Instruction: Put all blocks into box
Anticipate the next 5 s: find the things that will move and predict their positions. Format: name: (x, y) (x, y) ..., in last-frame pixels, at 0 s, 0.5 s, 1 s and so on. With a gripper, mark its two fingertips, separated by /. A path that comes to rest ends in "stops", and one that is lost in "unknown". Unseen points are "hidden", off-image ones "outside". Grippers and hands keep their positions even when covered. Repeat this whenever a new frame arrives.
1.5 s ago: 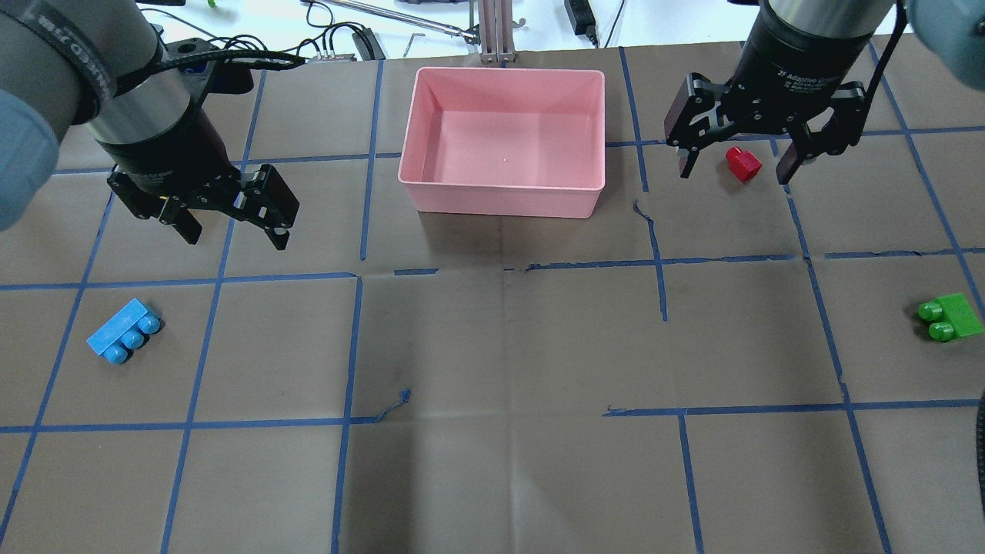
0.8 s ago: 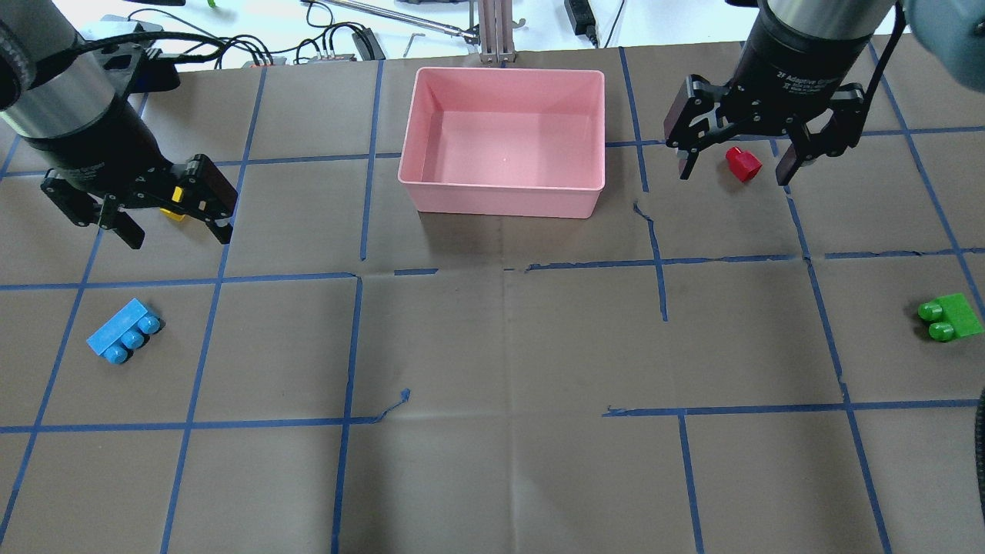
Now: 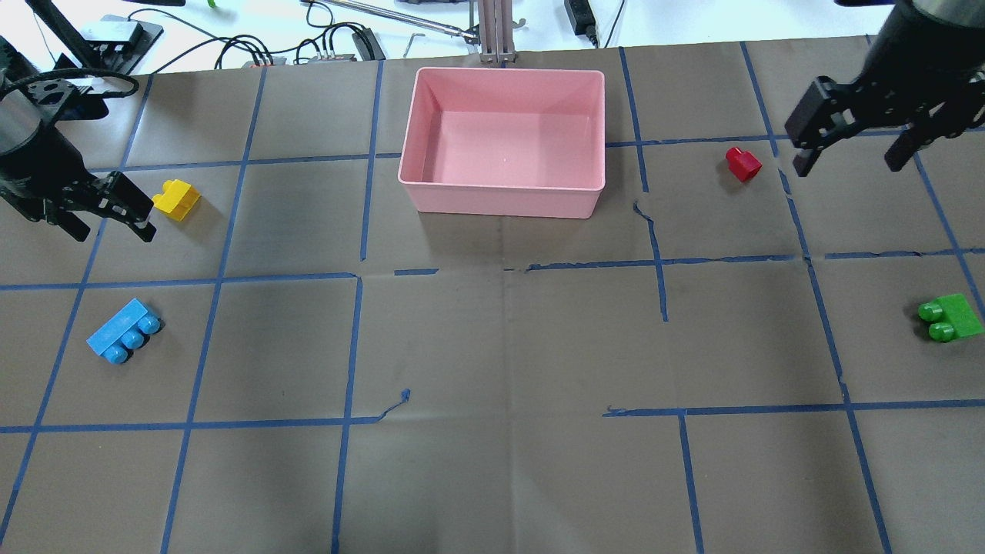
blue block: (125, 331) (125, 331) (125, 331) (125, 331) (126, 331) (126, 331) (130, 307) (154, 241) (208, 193) (308, 164) (408, 134)
green block: (950, 317) (950, 317) (950, 317) (950, 317) (950, 317) (952, 317) (963, 306) (979, 266) (959, 209) (874, 166) (789, 122)
robot's left gripper: (90, 237)/(152, 237) (80, 244)/(128, 260) (84, 285)/(123, 306) (108, 320)/(140, 346) (116, 331)/(143, 358) (122, 334)/(141, 354) (119, 314)/(140, 333) (147, 239)/(168, 259) (226, 164)/(250, 180) (355, 115)/(381, 130) (434, 116)/(461, 128)
robot's right gripper: (795, 171)/(880, 168) (980, 189)/outside outside (957, 290)/outside (933, 323)/(983, 314) (929, 328)/(980, 320) (937, 326)/(970, 321) (968, 279)/outside (945, 186)/(982, 175) (829, 132)/(868, 126) (739, 114)/(779, 112)

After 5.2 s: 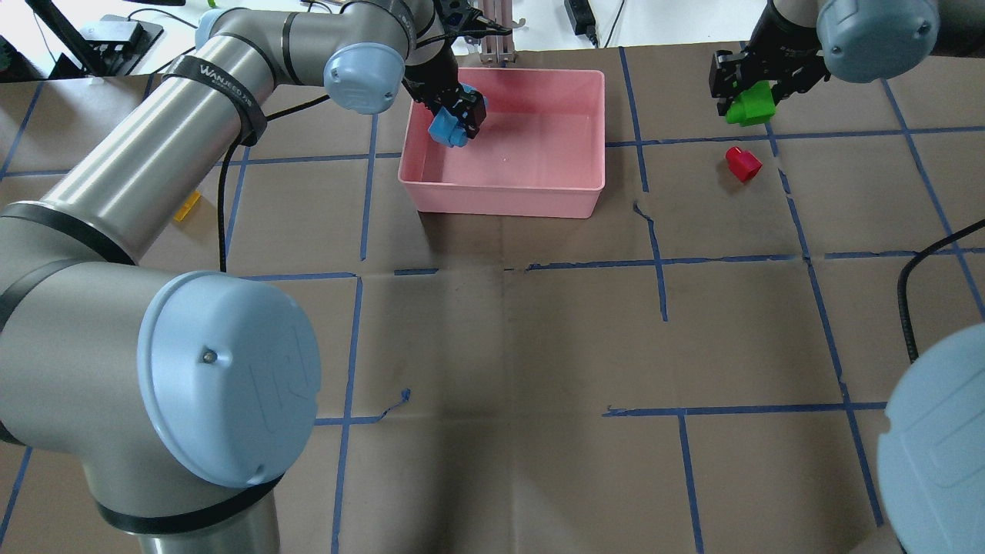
blue block: (453, 122) (454, 133) (456, 145) stops
green block: (751, 103) (667, 107) (583, 111) (526, 135) (497, 160) stops
yellow block: (175, 198) (175, 198) (175, 198) (175, 198) (175, 198) (175, 198) (175, 196) (175, 195) (219, 163) (294, 110) (385, 78)
red block: (743, 163) (743, 163) (743, 163) (743, 163) (743, 163) (743, 163) (743, 163) (743, 163) (746, 152) (751, 134) (751, 104)
robot's left gripper: (442, 120)/(471, 133) (384, 111)/(427, 129) (254, 118)/(302, 129) (184, 158)/(233, 165) (148, 173)/(194, 184) (148, 185)/(184, 204) (156, 196)/(186, 213) (165, 195)/(187, 207) (207, 149)/(234, 160) (297, 94)/(328, 105) (383, 77)/(414, 87)
robot's right gripper: (723, 113)/(763, 111) (667, 96)/(707, 97) (568, 103)/(606, 109) (517, 129)/(556, 136) (532, 118)/(583, 125) (644, 89)/(700, 89) (710, 141)/(756, 125) (718, 162)/(755, 140) (720, 170)/(750, 152) (730, 153)/(744, 145) (733, 99)/(751, 95)

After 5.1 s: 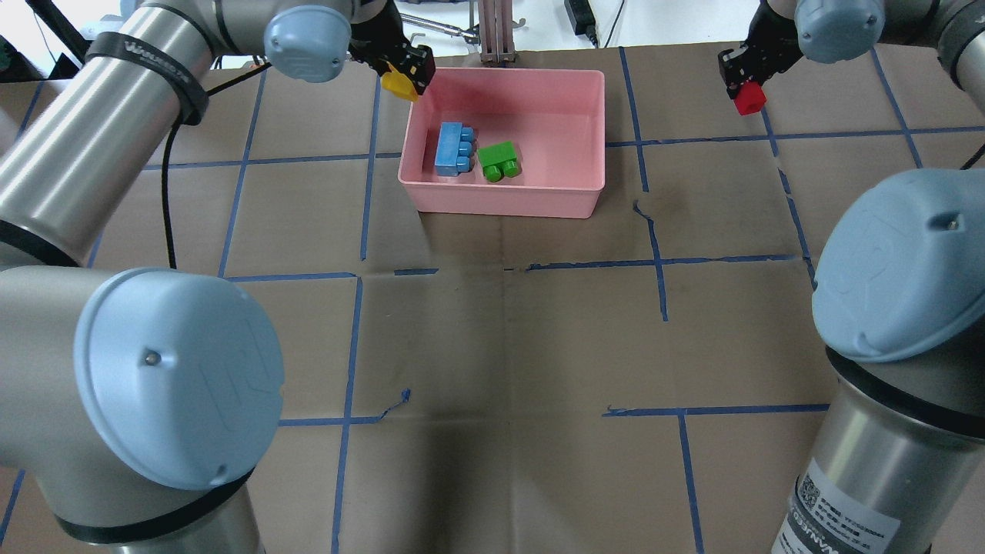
yellow block: (400, 82) (467, 141) stops
red block: (749, 97) (696, 63) (626, 72) (598, 96) (581, 113) (579, 111) (574, 130) (573, 138) stops
robot's left gripper: (392, 81)/(423, 92) (426, 101)/(468, 118) (392, 102)/(444, 121) (316, 147)/(374, 165) (259, 191)/(324, 207) (235, 195)/(310, 200) (226, 188)/(303, 191) stops
robot's right gripper: (730, 95)/(748, 91) (682, 63)/(703, 62) (615, 69)/(636, 70) (550, 100)/(584, 106) (539, 105)/(592, 113) (533, 107)/(587, 110) (528, 105)/(581, 98) (550, 88)/(604, 79) (640, 85)/(708, 78) (684, 141)/(768, 136) (685, 167)/(769, 163)

